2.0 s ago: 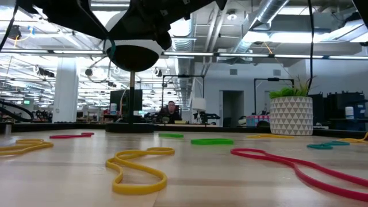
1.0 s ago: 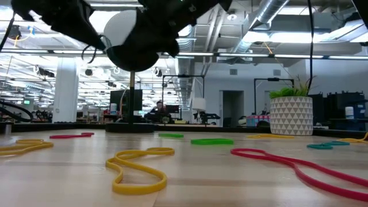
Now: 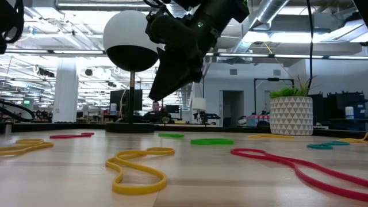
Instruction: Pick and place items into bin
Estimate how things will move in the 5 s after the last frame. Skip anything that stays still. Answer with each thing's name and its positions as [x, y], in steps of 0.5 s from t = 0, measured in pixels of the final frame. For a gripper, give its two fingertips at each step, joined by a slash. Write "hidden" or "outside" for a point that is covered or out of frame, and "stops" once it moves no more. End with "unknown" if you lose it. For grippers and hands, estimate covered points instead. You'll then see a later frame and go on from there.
teal rubber band: [328, 145] [328, 145] [328, 145] [328, 145] [328, 145] [328, 145] [328, 145] [326, 144] [304, 132] [237, 87] [228, 79]
robot's left gripper: outside outside outside outside outside [38, 41]/[29, 39] [46, 43]/[38, 41] [46, 43]/[38, 41] [56, 40]/[48, 38] [96, 17]/[94, 15] [159, 23]/[160, 22]
robot's right gripper: [152, 98]/[155, 99] [152, 97]/[155, 99] [152, 97]/[155, 99] [229, 123]/[230, 122] [327, 127]/[319, 125] [322, 128]/[320, 129] [326, 140]/[323, 139] [330, 151]/[327, 149] [311, 146]/[311, 146] [215, 53]/[215, 53] [209, 42]/[209, 42]

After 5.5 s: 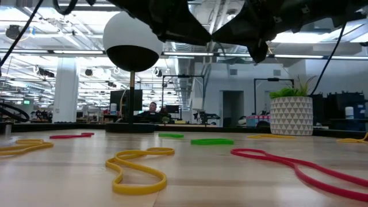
teal rubber band: [219, 71] [224, 80] [157, 58] [71, 22] hidden hidden hidden hidden hidden hidden hidden
robot's left gripper: [206, 41]/[209, 38] [211, 46]/[211, 46] [177, 49]/[177, 49] [32, 4]/[32, 4] outside outside outside outside outside outside outside
robot's right gripper: [211, 39]/[211, 39] [213, 44]/[213, 44] [219, 58]/[220, 62] [226, 71]/[227, 75] [226, 71]/[227, 75] [223, 73]/[225, 77] [224, 73]/[225, 77] [224, 73]/[225, 77] [224, 73]/[225, 77] [224, 73]/[225, 77] [262, 99]/[262, 105]

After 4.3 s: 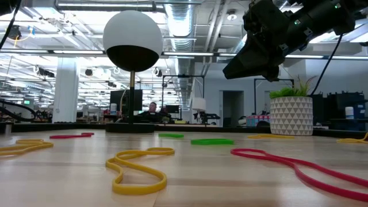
robot's left gripper: outside outside outside [29, 9]/[23, 4] [29, 8]/[23, 3] [30, 8]/[24, 3] [32, 7]/[26, 2] [32, 7]/[26, 2] [32, 7]/[26, 2] [39, 20]/[34, 17] [82, 21]/[80, 19]
robot's right gripper: [224, 73]/[225, 77] [229, 78]/[230, 82] outside outside outside outside outside outside outside outside [206, 28]/[206, 28]

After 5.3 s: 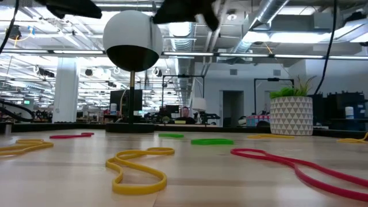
teal rubber band: [149, 59] [122, 67] [117, 49] [114, 36] hidden hidden hidden hidden hidden hidden hidden
robot's left gripper: [102, 15]/[101, 14] [118, 29]/[118, 28] [121, 34]/[122, 33] [121, 34]/[122, 33] [120, 37]/[120, 37] [76, 19]/[76, 19] outside outside outside [12, 47]/[3, 45] [12, 50]/[4, 47]
robot's right gripper: [153, 21]/[153, 21] [126, 35]/[126, 35] [127, 27]/[127, 27] [116, 7]/[116, 7] [117, 23]/[118, 25] [146, 88]/[152, 93] [143, 83]/[148, 89] [143, 83]/[148, 89] [146, 88]/[151, 92] [261, 102]/[262, 102] [321, 83]/[321, 82]

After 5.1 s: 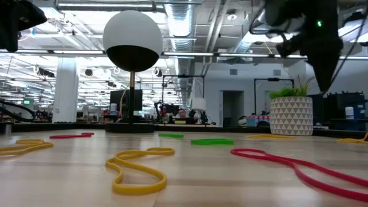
yellow rubber band: [356, 140] [356, 140] [356, 140] [356, 140] [301, 123] [209, 94] [166, 73] [154, 65] [153, 66] [153, 69] [154, 71]
robot's left gripper: [12, 50]/[4, 47] [23, 48]/[16, 47] [24, 48]/[17, 46] [24, 48]/[17, 46] [30, 47]/[23, 46] [69, 26]/[65, 24] [126, 31]/[124, 30] [161, 48]/[162, 49] [159, 49]/[158, 50] stops
robot's right gripper: [325, 91]/[325, 90] [348, 123]/[348, 121] [355, 139]/[352, 135] [353, 147]/[351, 144] [338, 135]/[338, 135] [220, 91]/[220, 91] [160, 34]/[160, 34] [153, 31]/[153, 31] [158, 44]/[158, 44] stops

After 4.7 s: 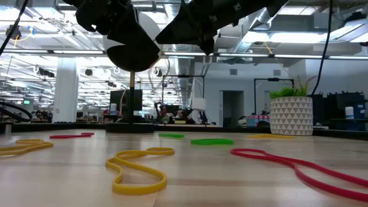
yellow rubber band: [154, 71] [154, 72] [154, 74] [148, 77] [137, 72] hidden hidden hidden hidden hidden hidden
robot's left gripper: [157, 51]/[157, 51] [157, 52]/[157, 52] [150, 59]/[150, 60] [153, 60]/[154, 62] [150, 67]/[150, 67] [100, 53]/[100, 53] outside outside outside outside outside
robot's right gripper: [157, 41]/[157, 41] [157, 42]/[157, 42] [159, 45]/[159, 45] [158, 47]/[158, 47] [157, 47]/[158, 48] [188, 84]/[192, 88] [191, 82]/[195, 87] [192, 82]/[195, 87] [191, 82]/[194, 86] [190, 81]/[194, 85] [171, 72]/[174, 78]

